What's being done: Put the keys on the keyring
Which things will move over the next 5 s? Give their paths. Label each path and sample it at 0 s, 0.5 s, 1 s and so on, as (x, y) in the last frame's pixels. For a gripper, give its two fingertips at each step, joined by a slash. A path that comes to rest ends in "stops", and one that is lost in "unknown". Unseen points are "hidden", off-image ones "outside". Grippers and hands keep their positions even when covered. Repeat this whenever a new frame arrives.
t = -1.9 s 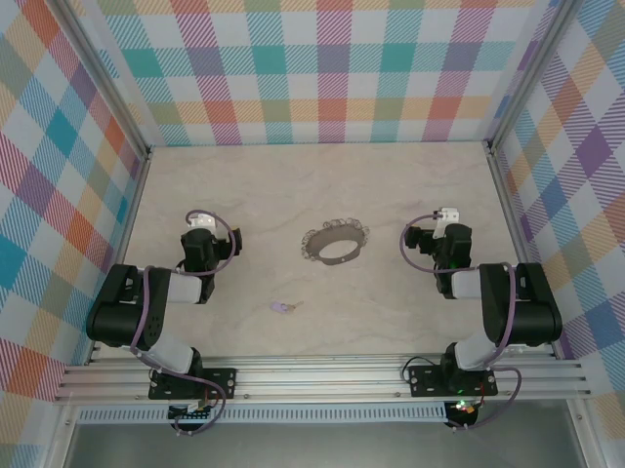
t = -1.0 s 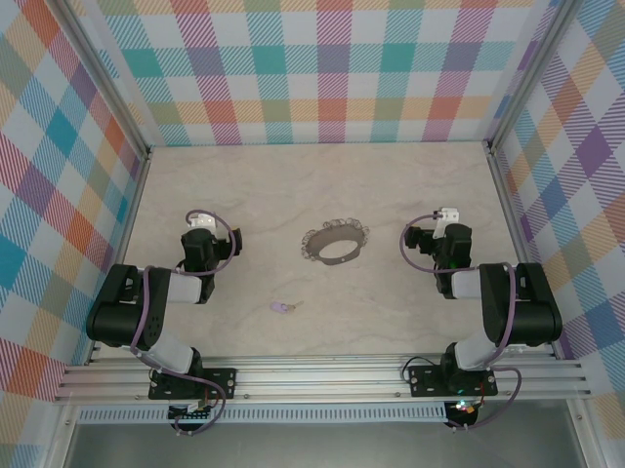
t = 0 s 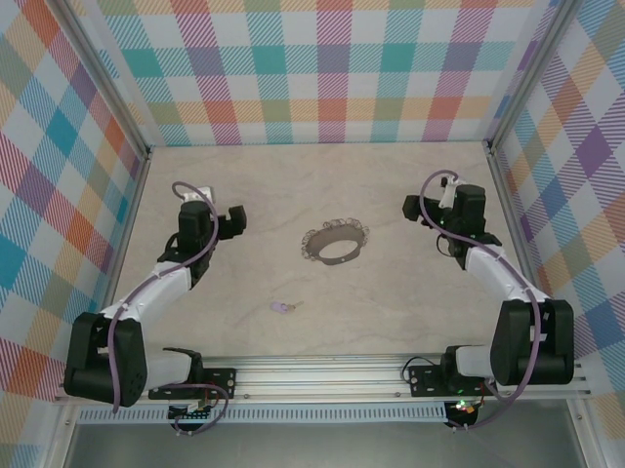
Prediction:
metal holder with keyrings: (335, 242) (335, 242) (334, 241) (334, 241) (333, 240) (335, 240) (334, 240) (336, 240) (337, 241) (347, 249) (345, 244)
robot's left gripper: (203, 215)/(237, 210) (236, 224)/(268, 215) (245, 237)/(277, 228) (248, 238)/(280, 229) (247, 236)/(279, 227) (247, 236)/(279, 227) (248, 236)/(279, 227) (247, 235)/(279, 226) (247, 235)/(279, 226) (251, 223)/(283, 218) (275, 212)/(294, 213)
robot's right gripper: (410, 200)/(438, 206) (381, 239)/(397, 246) (362, 260)/(373, 264) (356, 240)/(364, 243) (355, 236)/(363, 239) (357, 237)/(360, 238) (361, 239)/(364, 240) (363, 241)/(366, 241) (364, 241)/(365, 241) (352, 215)/(352, 215) (343, 212)/(343, 211)

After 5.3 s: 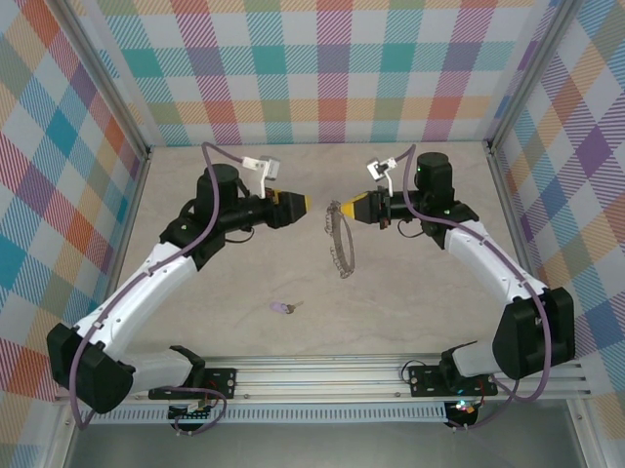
metal holder with keyrings: (341, 239) (341, 230) (337, 226) (337, 223) (338, 224) (342, 228) (337, 224) (333, 220) (338, 222) stops
robot's left gripper: (297, 198)/(310, 201) (319, 197)/(325, 199) (327, 198)/(333, 200) (332, 195)/(338, 197) (335, 196)/(336, 197) (335, 200)/(335, 200) (334, 201)/(334, 201) (334, 196)/(334, 196) stops
robot's right gripper: (342, 209)/(342, 209) (341, 201)/(341, 201) (340, 198)/(340, 198) (336, 197)/(336, 196) (335, 195)/(335, 195) (346, 190)/(347, 188) (362, 194)/(364, 193) (357, 192)/(357, 191) (348, 196)/(348, 194) (343, 192)/(343, 190) (341, 193)/(341, 191)

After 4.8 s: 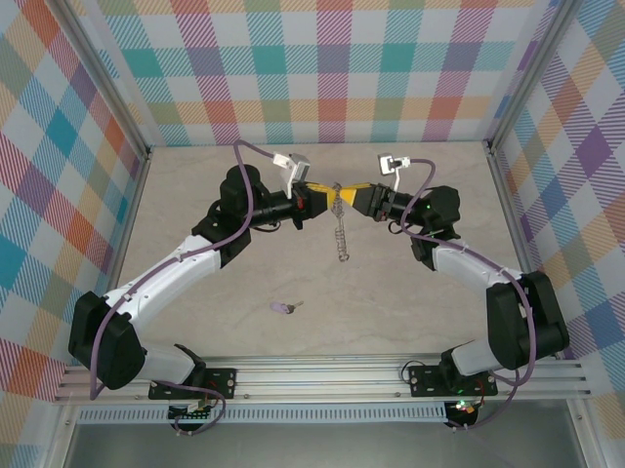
metal holder with keyrings: (339, 222) (340, 219) (342, 224) (344, 232) (342, 240) (348, 244) (346, 241) stops
robot's left gripper: (335, 194)/(335, 194) (335, 194)/(335, 194) (335, 193)/(335, 193) (318, 189)/(329, 202) (323, 199)/(330, 211) (335, 206)/(339, 216) (339, 207)/(342, 216) (342, 205)/(345, 212) (348, 209)/(348, 209) (344, 213)/(345, 213) (324, 204)/(324, 204)
robot's right gripper: (341, 193)/(341, 191) (341, 193)/(340, 192) (340, 194)/(339, 194) (345, 202)/(345, 201) (348, 215)/(348, 214) (348, 217)/(348, 216) (347, 215)/(348, 215) (347, 213)/(347, 212) (348, 210)/(348, 209) (354, 214)/(359, 205) (367, 232)/(375, 229)

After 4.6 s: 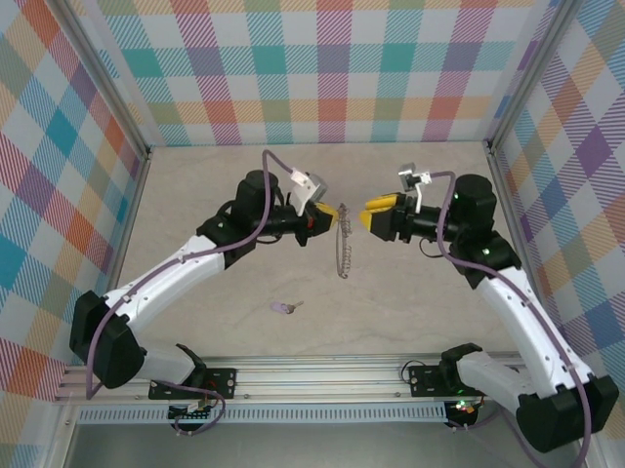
metal holder with keyrings: (344, 241) (341, 237) (338, 234) (332, 229) (312, 216) (293, 203) (275, 194) (261, 191) (256, 189) (258, 187) (273, 198)
key with purple tag: (285, 307) (285, 307) (285, 307) (285, 307) (285, 307) (285, 307) (285, 307) hidden hidden hidden (326, 270)
robot's left gripper: (337, 216)/(337, 216) (323, 207)/(323, 207) (328, 208)/(328, 209) (332, 193)/(332, 194) (312, 180)/(312, 180) (280, 173)/(280, 173) (250, 164)/(250, 164) (245, 162)/(246, 162) (245, 162)/(245, 162) (247, 163)/(247, 163) (254, 167)/(254, 167)
robot's right gripper: (361, 215)/(367, 206) (367, 237)/(376, 235) (370, 250)/(380, 250) (371, 262)/(380, 262) (354, 292)/(362, 292) (309, 302)/(318, 300) (278, 304)/(288, 300) (281, 307)/(289, 302) (280, 306)/(286, 302) (285, 302)/(286, 302) (324, 255)/(325, 255)

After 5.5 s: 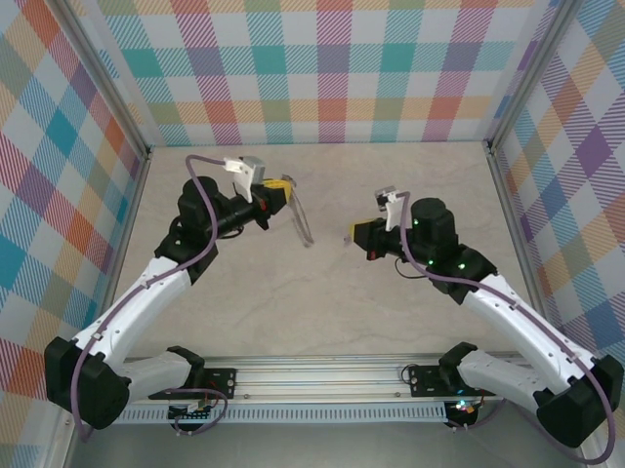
metal holder with keyrings: (298, 212) (311, 219) (324, 227) (334, 234) (337, 238) (338, 243) (338, 244) (338, 230) (336, 234) (335, 238) (337, 241)
key with purple tag: (348, 238) (347, 230) (346, 222) (345, 218) stops
robot's left gripper: (290, 185)/(290, 185) (317, 207)/(317, 207) (326, 214)/(327, 214) (335, 215)/(336, 215) (339, 216)/(339, 216) (340, 215)/(340, 215) (338, 215)/(338, 215) (338, 213)/(338, 213) (333, 209)/(333, 209) (335, 200)/(335, 201) (335, 202)/(335, 202)
robot's right gripper: (350, 228)/(350, 227) (355, 217)/(356, 216) (350, 208)/(350, 207) (345, 205)/(345, 205) (343, 206)/(344, 206) (342, 207)/(342, 206) (343, 205)/(344, 205) (346, 206)/(347, 206) (338, 209)/(339, 208) (359, 205)/(363, 202) (351, 210)/(353, 204)

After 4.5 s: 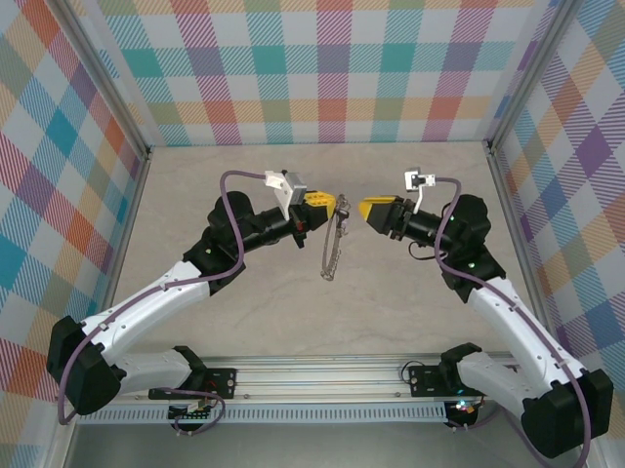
robot's left gripper: (335, 200)/(335, 201) (335, 202)/(335, 202) (337, 205)/(337, 205) (337, 205)/(337, 205) (322, 193)/(335, 207) (304, 185)/(324, 204) (316, 192)/(331, 196) (322, 199)/(330, 195) (331, 200)/(337, 197) (336, 198)/(340, 196) (337, 201)/(340, 199)
robot's right gripper: (359, 205)/(363, 202) (351, 210)/(352, 203) (344, 210)/(345, 204) (340, 209)/(340, 209) (342, 212)/(342, 212) (343, 219)/(343, 219) (344, 217)/(344, 217) (348, 211)/(348, 211) (345, 203)/(345, 203) stops

